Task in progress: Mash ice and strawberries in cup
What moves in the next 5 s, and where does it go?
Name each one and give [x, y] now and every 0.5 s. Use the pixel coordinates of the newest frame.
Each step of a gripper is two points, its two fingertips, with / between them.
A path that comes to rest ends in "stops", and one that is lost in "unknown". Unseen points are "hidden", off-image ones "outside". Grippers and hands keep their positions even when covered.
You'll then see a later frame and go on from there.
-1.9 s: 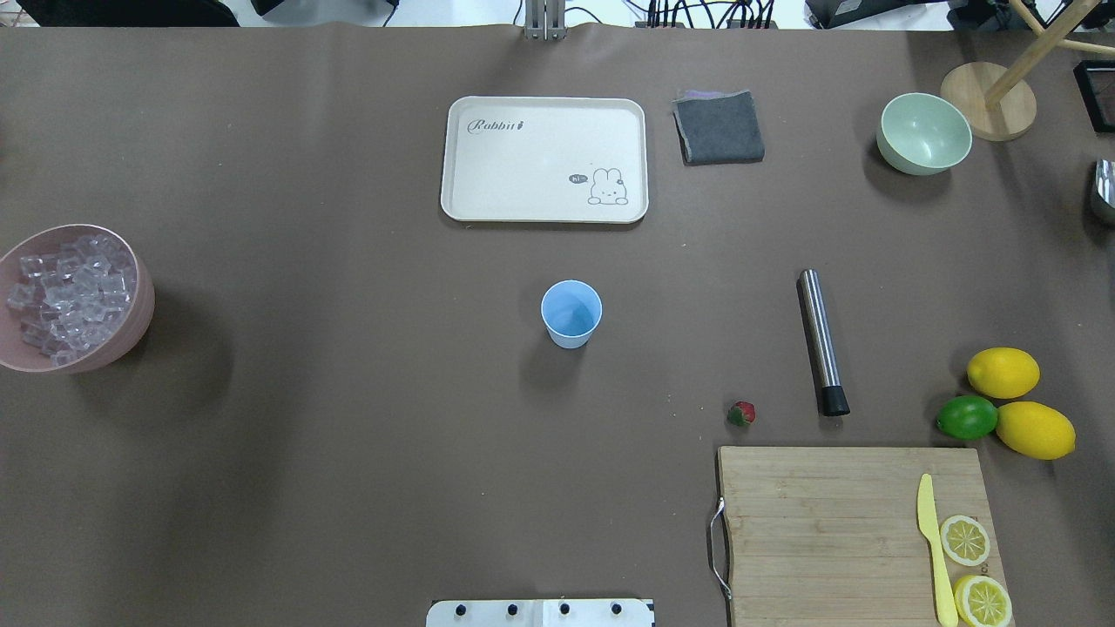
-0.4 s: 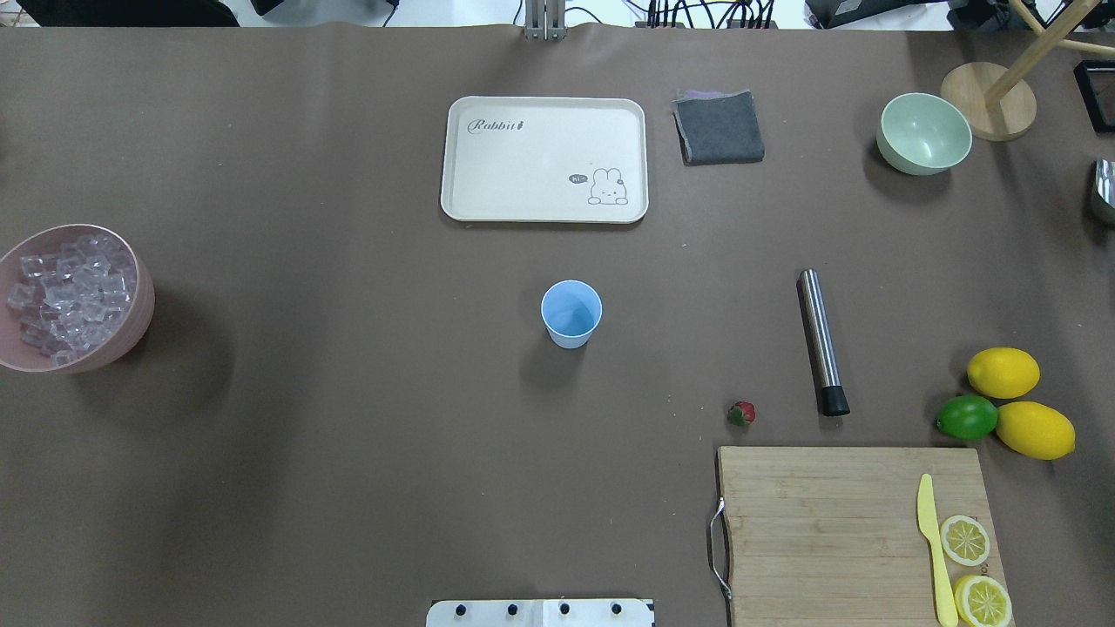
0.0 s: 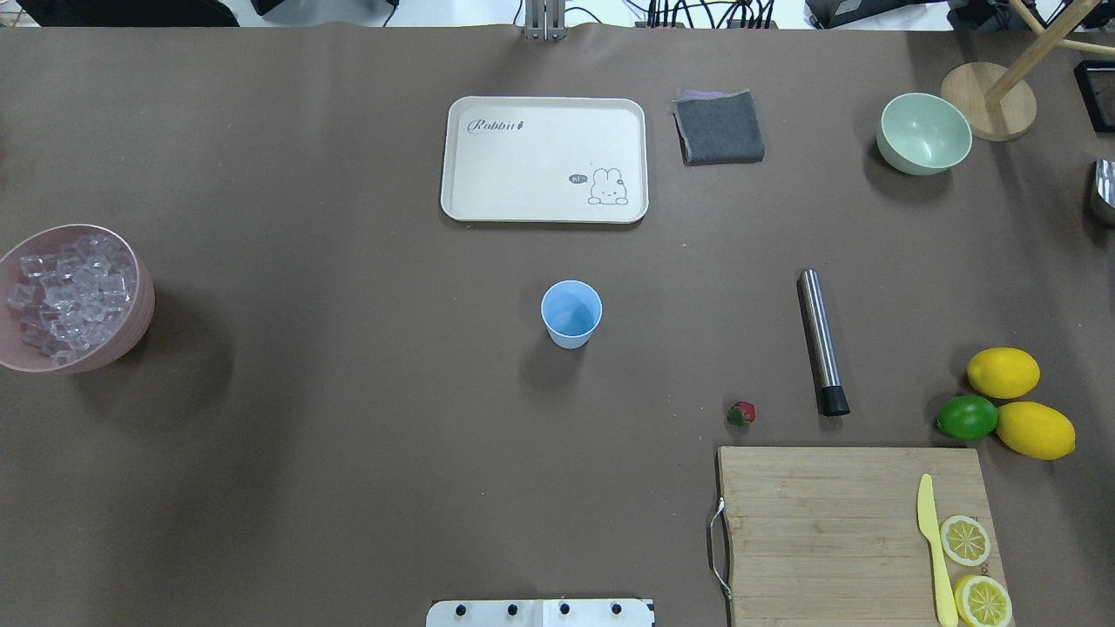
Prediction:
robot's left gripper: outside outside outside outside outside/[43, 276] [11, 278]/[68, 300] [24, 290]/[79, 314] [35, 299]/[88, 324] [43, 303]/[90, 326] [48, 304]/[87, 324] [64, 309]/[75, 314]

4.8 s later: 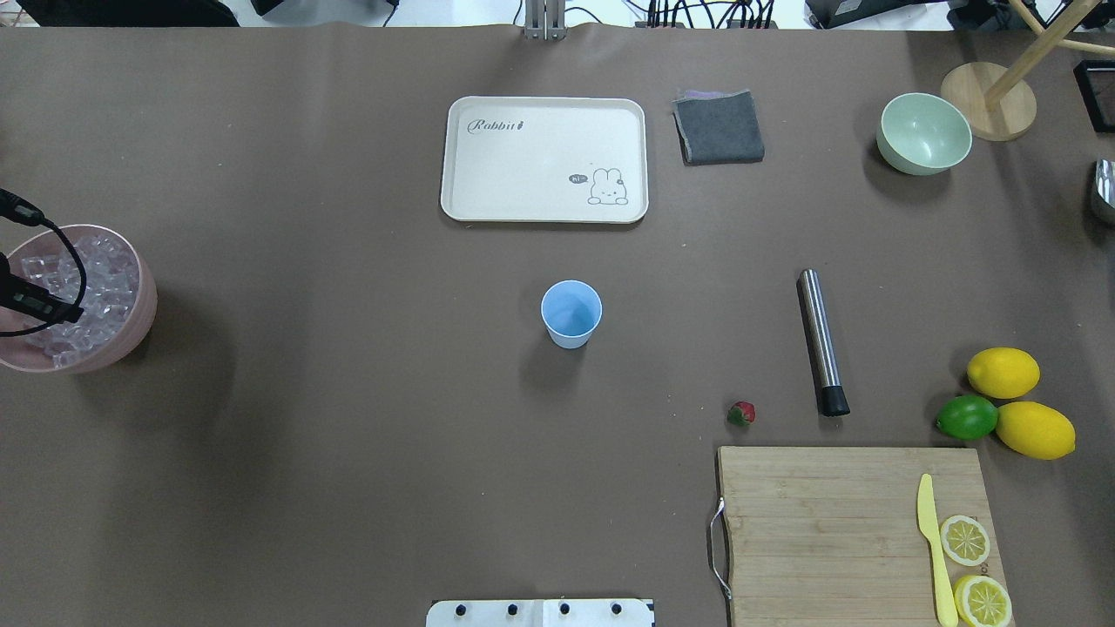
clear ice cube: [75, 293] [75, 293] [75, 293] [75, 293] [75, 292] [74, 291] [73, 289] [98, 246] [160, 214] [318, 229] [469, 280]
robot's left gripper: [57, 307]/[82, 319] [70, 309]/[70, 309] [68, 301]/[78, 307] [45, 287]/[89, 309] [48, 285]/[92, 306] [57, 289]/[87, 304] [60, 284]/[77, 293] [65, 252]/[83, 261] [144, 212]/[162, 219] [316, 235]/[334, 238] [456, 284]/[476, 286]

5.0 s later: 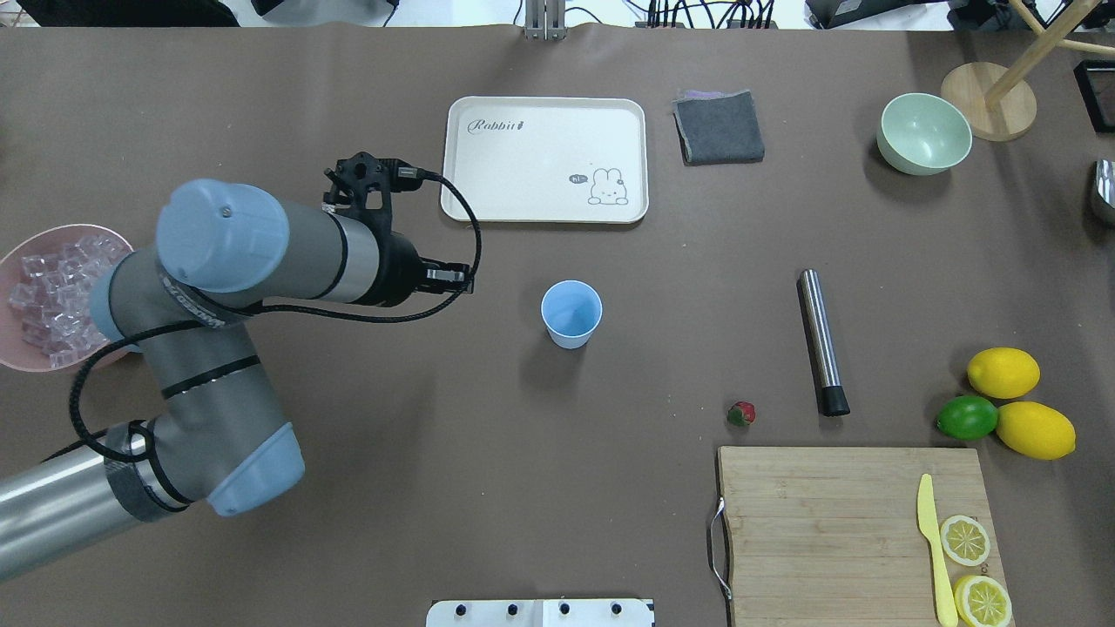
clear ice cube: [463, 279] [555, 294] [576, 304] [577, 316] stops
robot's left gripper: [450, 283]/[470, 284] [532, 297]/[553, 298] [554, 302]/[575, 303] [551, 304]/[587, 307] [492, 299]/[557, 308] [367, 257]/[432, 283] [210, 221]/[264, 259] [69, 229]/[119, 273] [15, 275]/[65, 314] [16, 291]/[69, 321] [34, 306]/[81, 331]

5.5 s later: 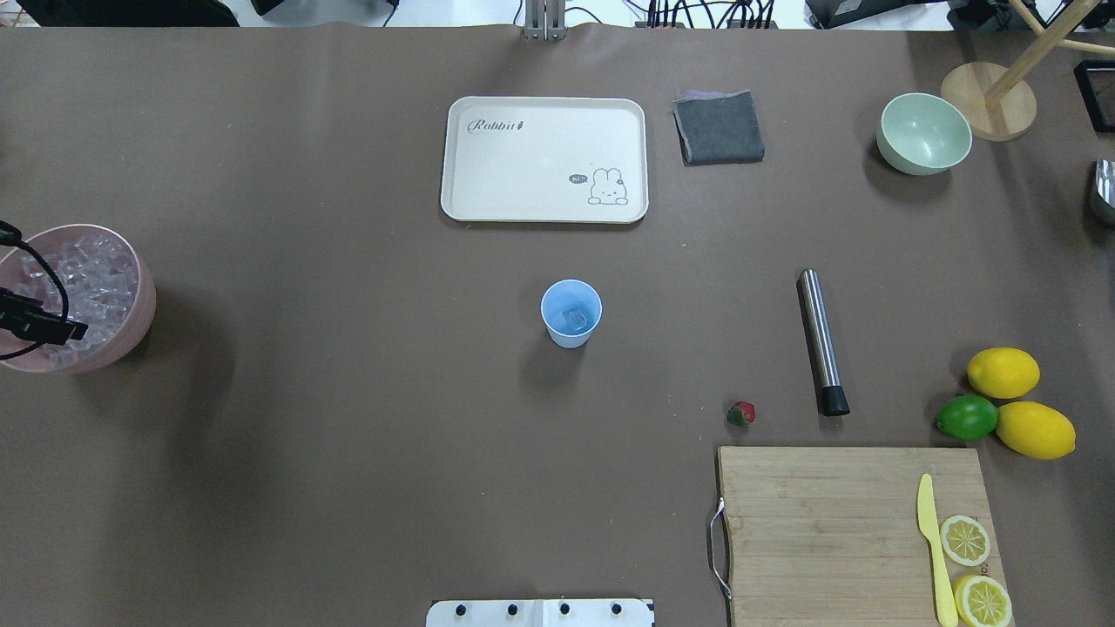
clear ice cube: [78, 331] [78, 331] [78, 330] [77, 328] [81, 323] [137, 256] [249, 242] [405, 263] [569, 303] [568, 311] [567, 318]
robot's left gripper: [42, 311]/[83, 333] [46, 314]/[86, 336] [49, 316]/[85, 336] [62, 320]/[80, 330] [70, 316]/[85, 325] [113, 254]/[127, 263] [268, 232]/[284, 235] [466, 276]/[484, 277] [550, 300]/[569, 300] [566, 310]/[585, 310] [550, 308]/[599, 304]

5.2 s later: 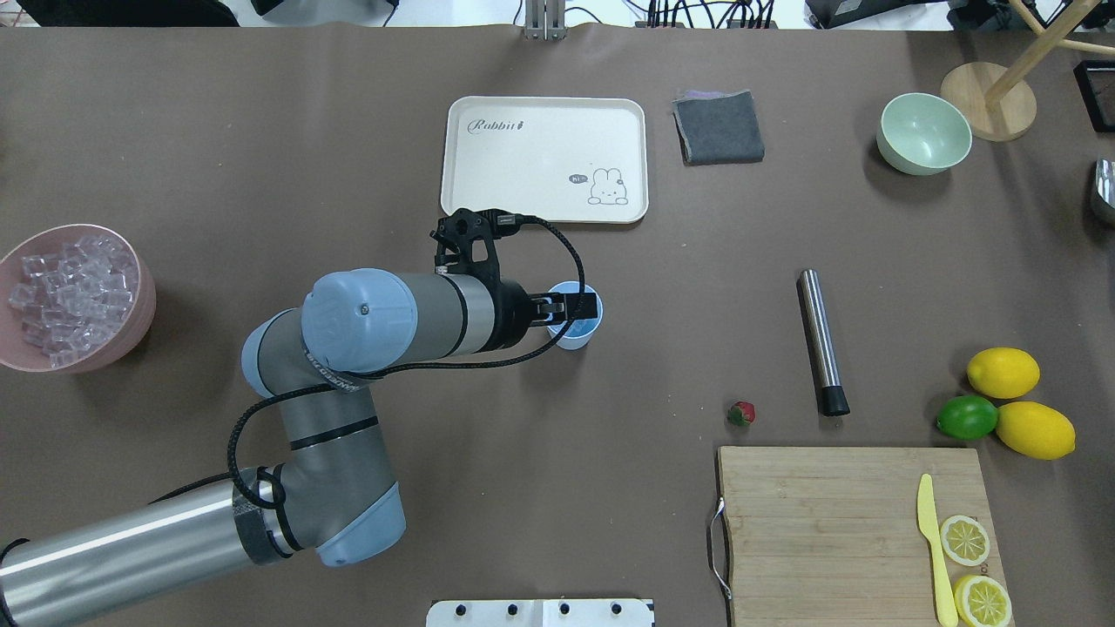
robot's left gripper: [528, 311]/[588, 307] [413, 300]/[473, 311] [232, 267]/[288, 295] [97, 243]/[148, 279] [70, 237]/[116, 278] [69, 238]/[114, 278] [67, 242]/[112, 282] [75, 255]/[121, 290] [78, 260]/[123, 293] stops

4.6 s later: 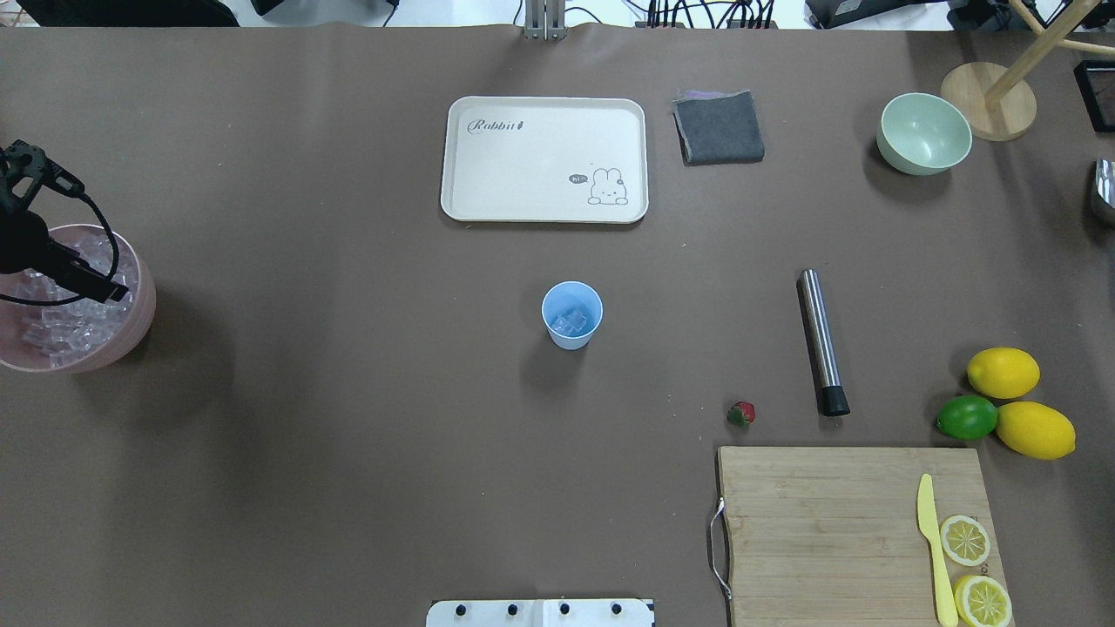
clear ice cube: [115, 289] [115, 288] [113, 284] [113, 279] [109, 254] [132, 225] [225, 223] [351, 255] [470, 284] [558, 296] [578, 294]
robot's left gripper: [78, 262]/[123, 295] [81, 264]/[122, 295] [97, 270]/[121, 288] [99, 267]/[120, 284] [94, 245]/[115, 261] [117, 216]/[139, 230] [211, 221]/[235, 229] [355, 254]/[381, 256] [451, 289]/[479, 289] [537, 304]/[566, 302] [552, 299]/[582, 297]

